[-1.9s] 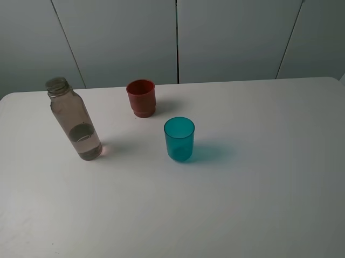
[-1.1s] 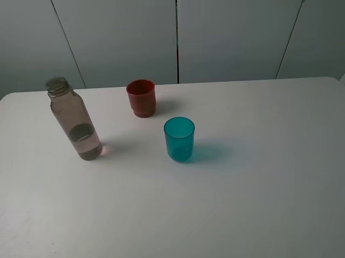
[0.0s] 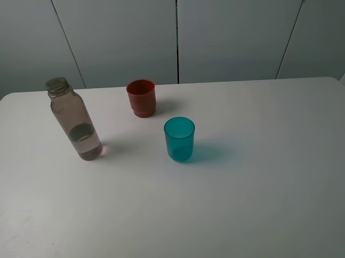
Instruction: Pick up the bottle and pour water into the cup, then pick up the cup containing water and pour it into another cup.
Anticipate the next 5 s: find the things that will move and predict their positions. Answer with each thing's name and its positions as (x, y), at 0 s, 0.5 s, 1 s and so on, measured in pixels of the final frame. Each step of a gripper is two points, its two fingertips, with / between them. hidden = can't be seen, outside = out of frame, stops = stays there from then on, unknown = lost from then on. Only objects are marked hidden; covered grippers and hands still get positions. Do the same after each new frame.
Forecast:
translucent brown bottle: (74, 120) (74, 120) (74, 120) (74, 120) (74, 120) (74, 120) (74, 120) (75, 120) (77, 118) (80, 116) (83, 114)
black robot gripper: outside outside outside (56, 101)/(13, 87) (54, 99)/(11, 88) (61, 103)/(22, 93) (75, 110)/(40, 99) (88, 115)/(57, 103) (98, 115)/(68, 104) (106, 116)/(76, 105) (108, 118)/(79, 107)

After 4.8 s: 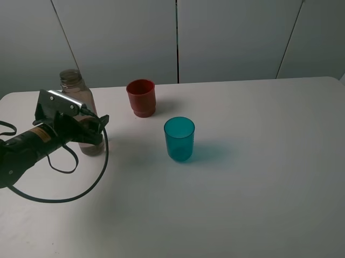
translucent brown bottle: (82, 114) (85, 114) (91, 115) (103, 117) (115, 119) (123, 120) (125, 116) (125, 111) (126, 108) (128, 104) (130, 101)
black robot gripper: (108, 118)/(79, 107) (108, 117)/(80, 107) (111, 120)/(87, 108) (120, 126)/(102, 109) (129, 131)/(117, 109) (134, 134)/(127, 110) (134, 131)/(129, 106) (131, 127)/(129, 102) (131, 124)/(131, 99) (132, 120)/(134, 96) (132, 117)/(137, 93)

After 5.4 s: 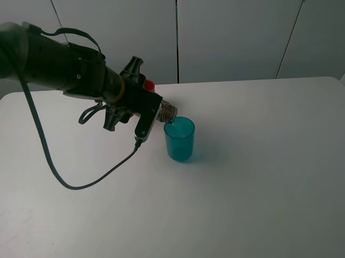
translucent brown bottle: (132, 98) (134, 91) (135, 86) (136, 83) (138, 78) (140, 74) (142, 70) (141, 67) (97, 60) (55, 54) (74, 81)
black robot gripper: (133, 114)/(139, 90) (132, 107)/(141, 83) (131, 102)/(143, 80) (131, 98)/(144, 77) (133, 94)/(147, 72) (135, 90)/(149, 68) (140, 87)/(150, 63) (146, 83)/(147, 57) (112, 69)/(98, 52) (80, 57)/(51, 49) (95, 83)/(70, 76)

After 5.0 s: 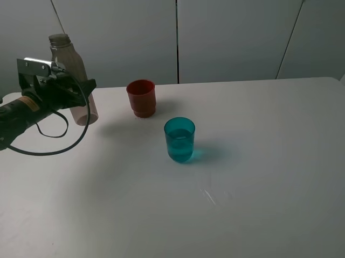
translucent brown bottle: (74, 81) (79, 95) (78, 98) (78, 99) (77, 101) stops
black robot gripper: (95, 83)/(70, 76) (99, 97)/(73, 88) (98, 99)/(72, 91) (98, 95)/(69, 85) (91, 68)/(58, 57) (77, 28)/(40, 15) (131, 66)/(100, 52) (155, 134)/(134, 114) (168, 152)/(152, 126) (176, 151)/(163, 125) (179, 154)/(169, 126)

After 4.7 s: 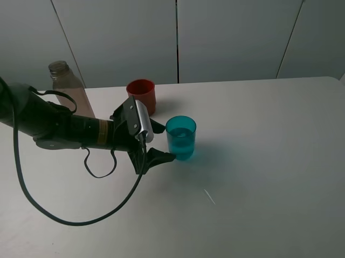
translucent teal cup: (181, 138) (181, 138) (181, 138) (181, 138) (181, 136) (183, 136) (186, 136) (187, 134) (189, 120) (187, 95) (175, 63)
black robot gripper: (176, 156)/(165, 128) (181, 152)/(172, 124) (185, 152)/(177, 125) (187, 155)/(179, 128) (191, 152)/(183, 126) (196, 154)/(188, 128) (198, 154)/(192, 130) (199, 152)/(193, 130) (201, 138)/(194, 116) (200, 115)/(192, 94) (191, 83)/(180, 62)

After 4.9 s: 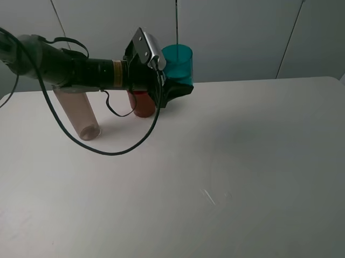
translucent teal cup: (178, 67) (159, 42) (134, 28) (111, 23) (107, 14) (112, 6) (116, 12) (117, 21) (120, 31) (122, 37) (123, 41)
black robot gripper: (194, 87)/(183, 66) (175, 63)/(164, 43) (150, 48)/(138, 30) (128, 42)/(115, 24) (125, 33)/(112, 16) (130, 24)/(117, 7) (132, 29)/(120, 12) (131, 39)/(121, 21) (133, 48)/(123, 31) (134, 54)/(125, 36) (133, 58)/(125, 40)

